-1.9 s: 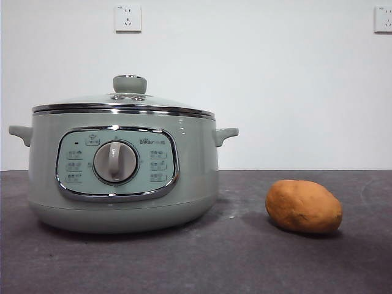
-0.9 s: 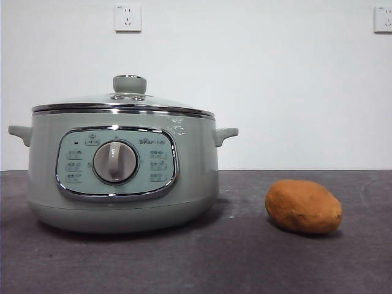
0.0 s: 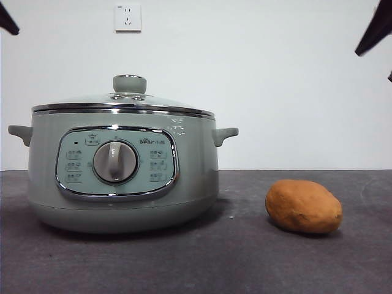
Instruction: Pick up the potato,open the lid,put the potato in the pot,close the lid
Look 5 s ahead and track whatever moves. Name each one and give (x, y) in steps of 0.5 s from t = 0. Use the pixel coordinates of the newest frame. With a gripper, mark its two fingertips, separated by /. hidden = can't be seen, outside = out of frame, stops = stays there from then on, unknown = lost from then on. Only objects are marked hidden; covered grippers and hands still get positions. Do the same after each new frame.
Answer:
orange-brown potato: (304, 206) (304, 206) (301, 207) (305, 175) (333, 107) (360, 70) (369, 66) (365, 64) (325, 58) (217, 57) (158, 56)
glass pot lid with knob: (124, 101) (124, 101) (124, 101) (124, 101) (124, 101) (124, 101) (124, 101) (123, 92) (117, 62) hidden hidden
left black gripper: (0, 58)/(17, 33) (0, 38)/(10, 13) outside outside (104, 24)/(138, 1) (106, 62)/(143, 47) (112, 89)/(146, 82) (114, 78)/(143, 75) (108, 40)/(137, 39) outside outside
right black gripper: (358, 55)/(389, 79) (278, 89)/(338, 107) (267, 180)/(320, 174) (269, 180)/(318, 165) (294, 111)/(348, 95) (320, 74)/(378, 58) (328, 71)/(387, 54) (324, 69)/(383, 52) (287, 59)/(344, 47) (186, 53)/(239, 54) (121, 97)/(168, 103)

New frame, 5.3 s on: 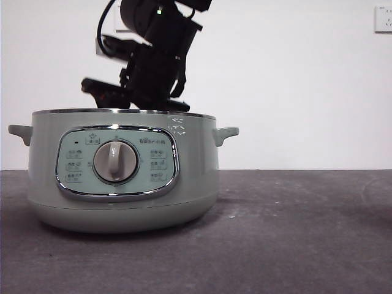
glass pot lid with knob: hidden hidden hidden hidden (107, 31) (120, 71) (126, 97) (128, 102) stops
left black gripper: outside outside outside outside (105, 28)/(136, 26) (111, 51)/(141, 49) (118, 81)/(148, 79) (119, 90)/(149, 87) (110, 73)/(143, 66) outside outside
right black gripper: (111, 153)/(152, 156) (109, 155)/(158, 158) (171, 15)/(222, 32) outside outside outside outside outside outside outside (319, 20)/(391, 22)

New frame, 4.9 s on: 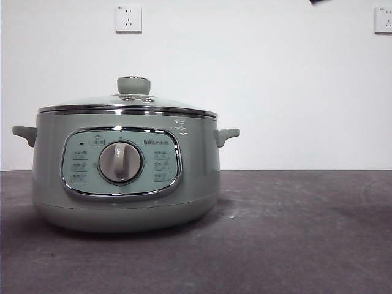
left black gripper: outside (0, 58)/(23, 33) (0, 50)/(10, 25) outside outside outside outside outside outside outside outside
right black gripper: (313, 4)/(391, 0) (335, 58)/(391, 77) (336, 58)/(391, 77) (336, 58)/(391, 77) (336, 58)/(391, 77) (355, 43)/(391, 65) (380, 24)/(391, 49) outside outside outside outside

